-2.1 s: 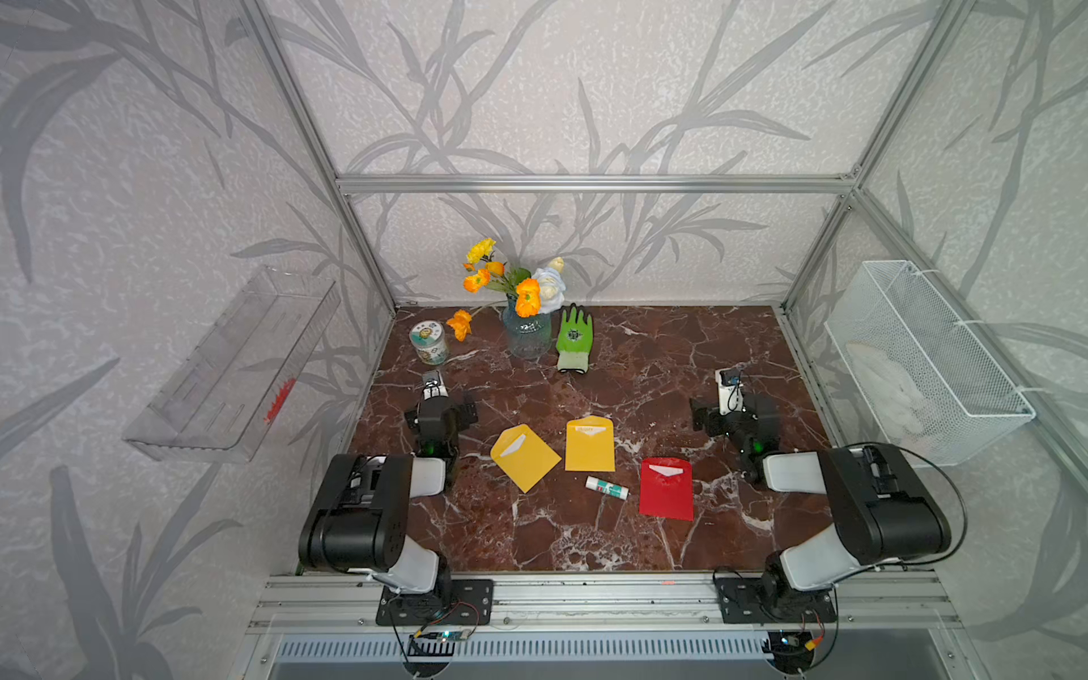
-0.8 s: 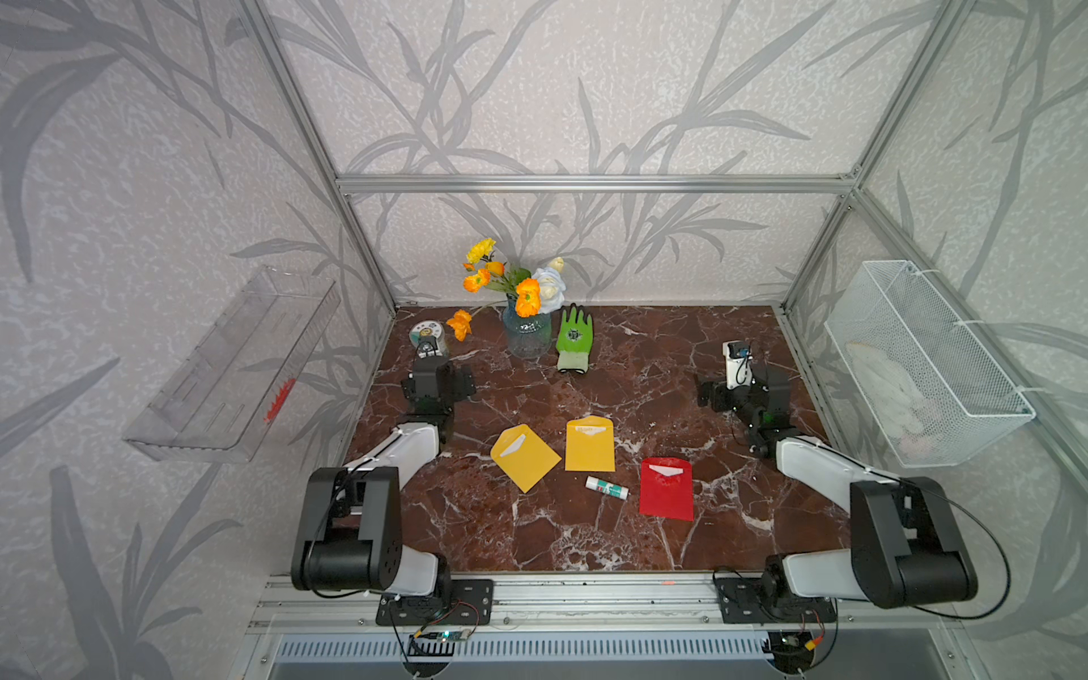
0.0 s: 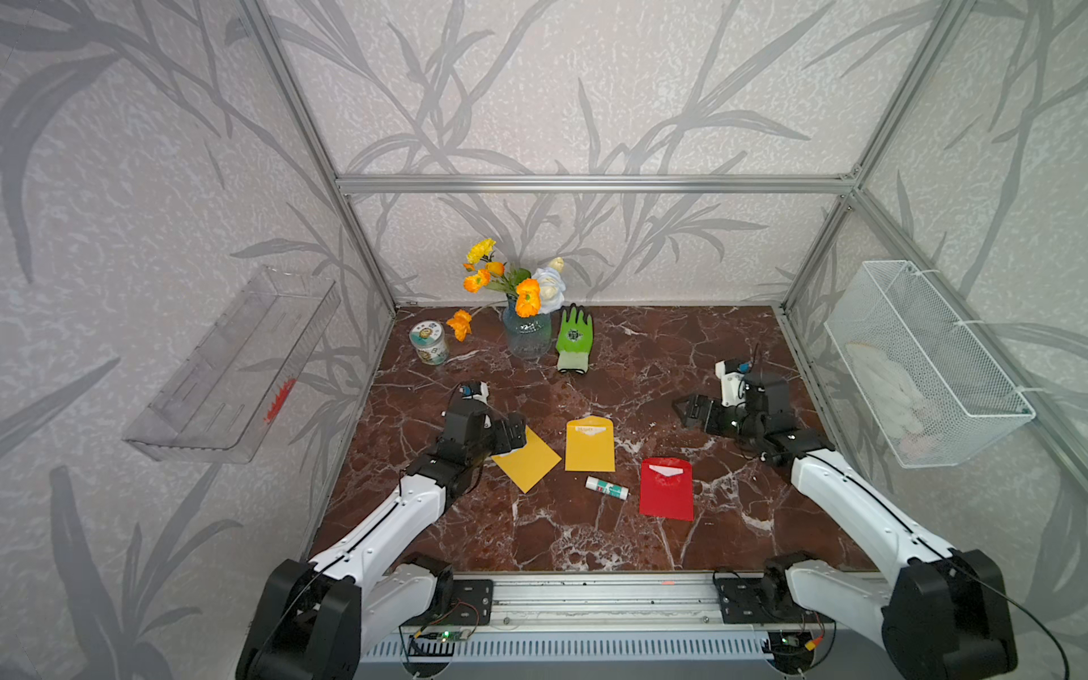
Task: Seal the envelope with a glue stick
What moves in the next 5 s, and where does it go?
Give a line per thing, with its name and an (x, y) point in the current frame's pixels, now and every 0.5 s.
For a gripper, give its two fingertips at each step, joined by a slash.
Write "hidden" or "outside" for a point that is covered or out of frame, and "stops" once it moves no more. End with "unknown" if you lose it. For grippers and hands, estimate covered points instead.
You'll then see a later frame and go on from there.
white and green glue stick: (607, 488) (607, 488) (607, 488) (607, 488) hidden (607, 486) (608, 486) (610, 486) hidden hidden (600, 398)
robot's left gripper: (485, 427)/(523, 418) (488, 439)/(524, 428) (493, 442)/(528, 430) (494, 442)/(529, 429) (492, 444)/(527, 431) (490, 447)/(526, 434) (488, 451)/(523, 437) (488, 452)/(522, 437) (514, 438)/(546, 428) (573, 423)/(595, 423) (604, 424)/(615, 426)
robot's right gripper: (673, 404)/(706, 411) (613, 469)/(642, 453) (594, 491)/(623, 480) (590, 493)/(624, 503) (588, 471)/(620, 496) (594, 474)/(619, 503) (598, 475)/(614, 493) (612, 482)/(620, 489) (609, 445)/(618, 449) (599, 417)/(605, 420) (594, 406)/(597, 408)

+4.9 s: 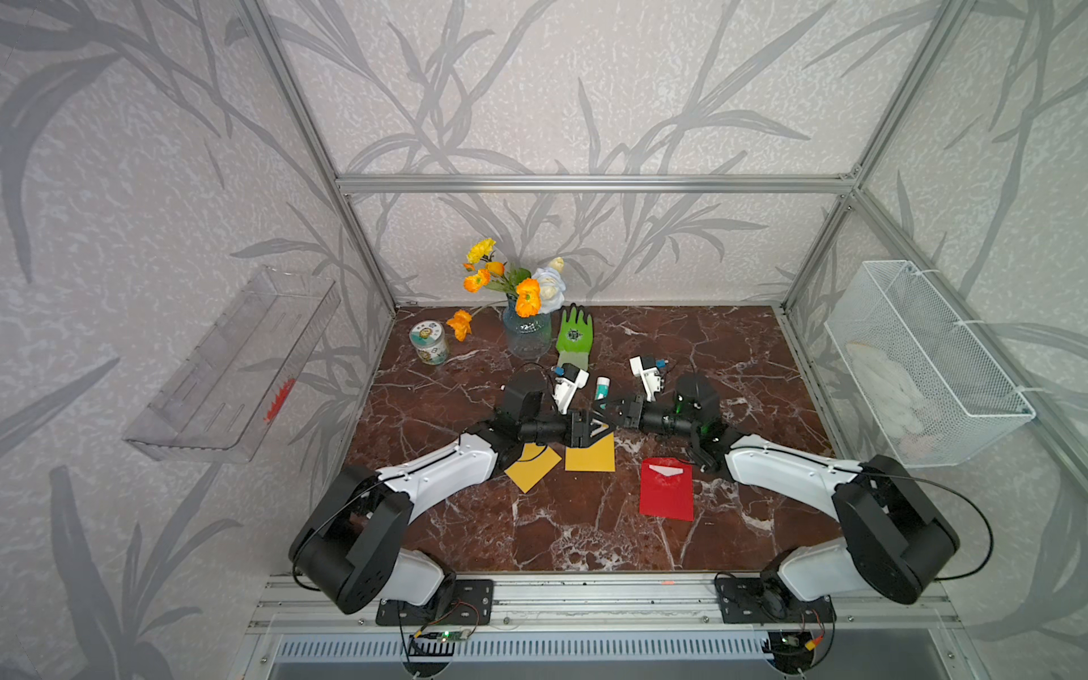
white and green glue stick: (600, 398) (601, 399) (605, 402) (614, 412) (619, 415) (617, 416) (617, 416) (618, 416) (619, 415) (621, 415) (627, 414)
robot's left gripper: (601, 423)/(614, 427) (609, 425)/(615, 426) (609, 426)/(615, 428) (618, 436)/(623, 439) (620, 441)/(625, 444) (619, 438)/(624, 441) (614, 437)/(628, 445) (614, 432)/(624, 437) stops
robot's right gripper: (592, 406)/(596, 408) (597, 409)/(600, 411) (602, 403)/(613, 408) (605, 400)/(614, 403) (603, 402)/(608, 405) (603, 406)/(609, 409) (605, 406)/(609, 408) (607, 406)/(610, 408) stops

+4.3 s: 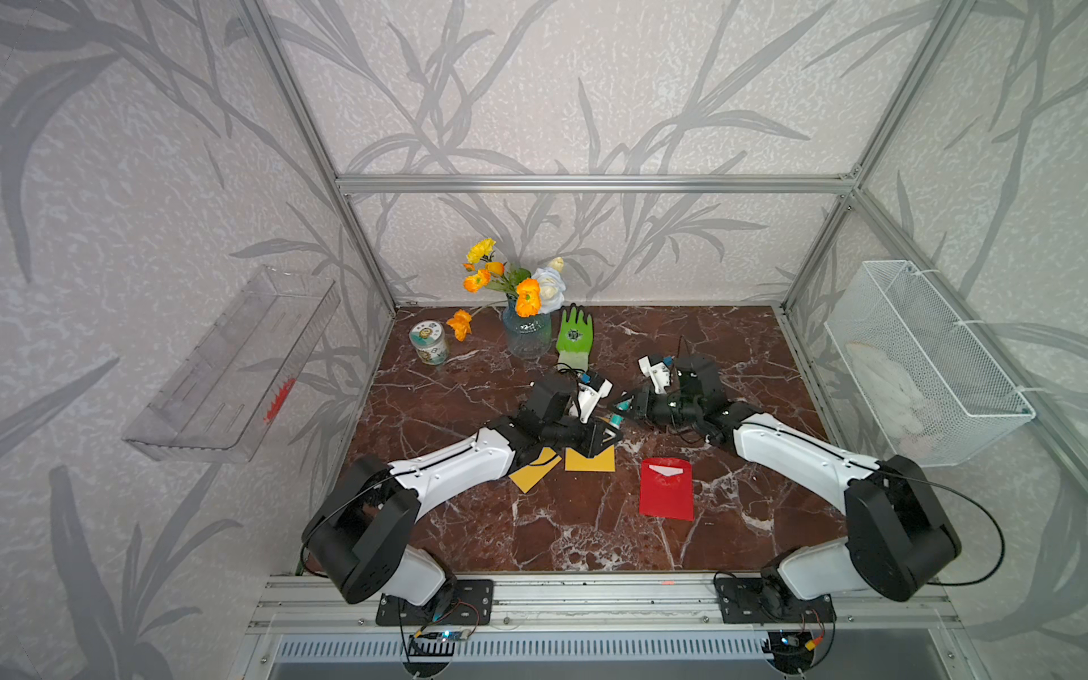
white and green glue stick: (619, 415) (625, 414) (631, 414) (637, 413) (646, 411) (652, 410) (651, 411) (650, 411) (650, 411) (659, 404) (679, 390)
robot's left gripper: (615, 434)/(622, 437) (615, 434)/(622, 438) (620, 432)/(625, 434) (619, 440)/(625, 444) (618, 449)/(633, 461) (633, 415)/(649, 428) (645, 420)/(653, 427) (648, 421)/(653, 425) (644, 425)/(650, 430) (643, 422)/(648, 425) (642, 460)/(646, 464)
robot's right gripper: (610, 406)/(615, 410) (612, 408)/(618, 412) (617, 403)/(620, 406) (629, 404)/(633, 409) (655, 391)/(660, 397) (647, 397)/(652, 403) (644, 400)/(649, 405) (647, 396)/(652, 402) (645, 401)/(650, 408) (643, 395)/(646, 401) (682, 370)/(687, 375)

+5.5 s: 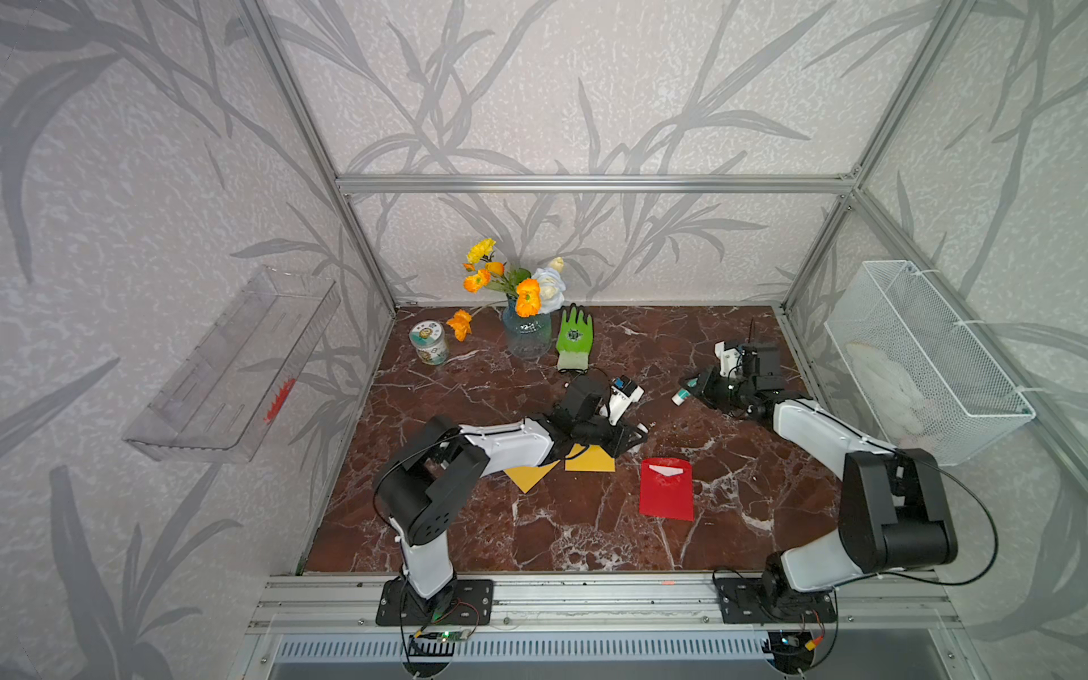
white and green glue stick: (685, 391) (688, 399) (687, 401) (687, 405) (688, 410) (688, 411) (682, 415) (675, 418) (664, 418) (656, 418) (656, 415)
robot's left gripper: (642, 434)/(647, 438) (645, 411)/(651, 416) (640, 419)/(646, 423) (631, 422)/(644, 431) (630, 424)/(646, 436) (625, 423)/(647, 438) (638, 410)/(659, 423) (645, 418)/(664, 429) (653, 421)/(668, 431) (659, 427)/(664, 430) (659, 429)/(664, 431)
robot's right gripper: (680, 381)/(685, 386) (682, 390)/(688, 395) (682, 392)/(687, 397) (682, 396)/(688, 401) (683, 400)/(688, 405) (683, 403)/(688, 407) (680, 406)/(686, 411) (666, 410)/(672, 413) (649, 410)/(655, 413) (642, 404)/(656, 413) (651, 400)/(661, 407)

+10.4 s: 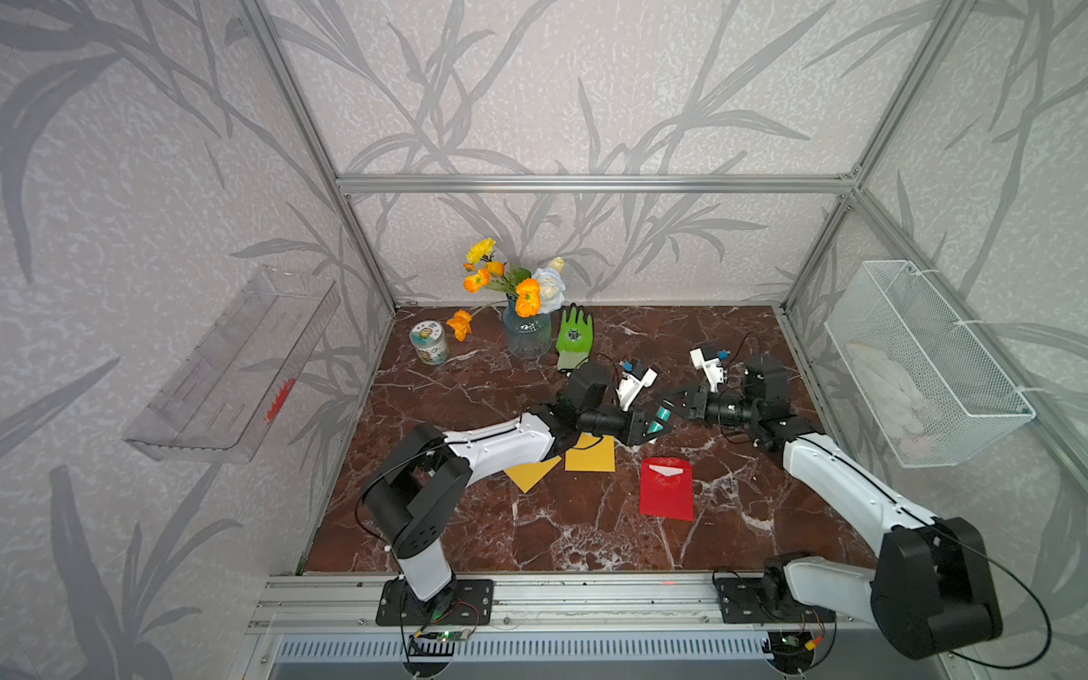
robot's left gripper: (666, 427)/(671, 430) (643, 426)/(651, 429) (650, 419)/(656, 421) (663, 430)/(666, 432) (660, 425)/(665, 427) (655, 430)/(660, 432) (641, 428)/(649, 431) (657, 430)/(663, 433) (656, 426)/(661, 428) (656, 427)/(660, 430) (644, 433)/(650, 437)

